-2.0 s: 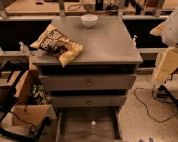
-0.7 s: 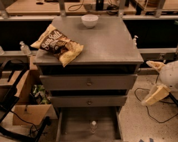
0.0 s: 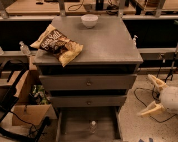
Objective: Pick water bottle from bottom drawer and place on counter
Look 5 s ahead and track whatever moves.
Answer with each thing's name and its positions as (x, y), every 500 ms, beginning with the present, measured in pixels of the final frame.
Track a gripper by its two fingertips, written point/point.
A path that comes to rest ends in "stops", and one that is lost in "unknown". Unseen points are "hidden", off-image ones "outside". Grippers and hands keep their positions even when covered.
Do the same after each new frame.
robot gripper: (149, 75)/(138, 115) (150, 78)/(139, 118) (142, 84)/(132, 122) (130, 95)/(121, 128) (120, 100)/(114, 131) (116, 102)/(111, 133) (108, 106)/(103, 134) (101, 110)/(97, 135) (97, 111)/(93, 135) (92, 116)/(89, 133) (87, 121)/(86, 130)

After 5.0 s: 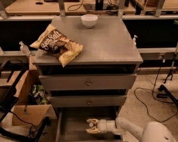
clear plastic water bottle: (91, 128) (91, 128) (91, 128) (91, 128) (91, 128) (91, 128) (91, 128) (90, 129) (90, 129) (91, 128) (93, 124)
robot gripper: (87, 121)/(86, 130) (87, 122)/(86, 130) (87, 122)/(86, 130) (87, 122)/(86, 130) (87, 122)/(86, 130) (87, 122)/(86, 130) (87, 122)/(86, 130) (87, 120)/(86, 134) (86, 121)/(85, 133) (87, 121)/(86, 129) (90, 116)/(89, 123)

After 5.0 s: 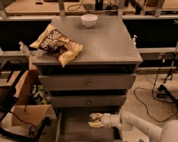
clear plastic water bottle: (93, 124) (95, 120) (98, 111) (102, 102) (102, 99) (109, 79) (116, 55) (115, 39) (113, 23) (118, 26) (122, 29)
robot gripper: (90, 116)/(89, 123) (91, 111)/(90, 118) (95, 101)/(92, 109) (98, 91)/(94, 99) (98, 88)/(95, 96) (105, 67)/(101, 75) (112, 42)/(107, 49) (111, 26)/(106, 32) (110, 10)/(105, 16) (115, 13)/(111, 19) (120, 17)/(116, 22)

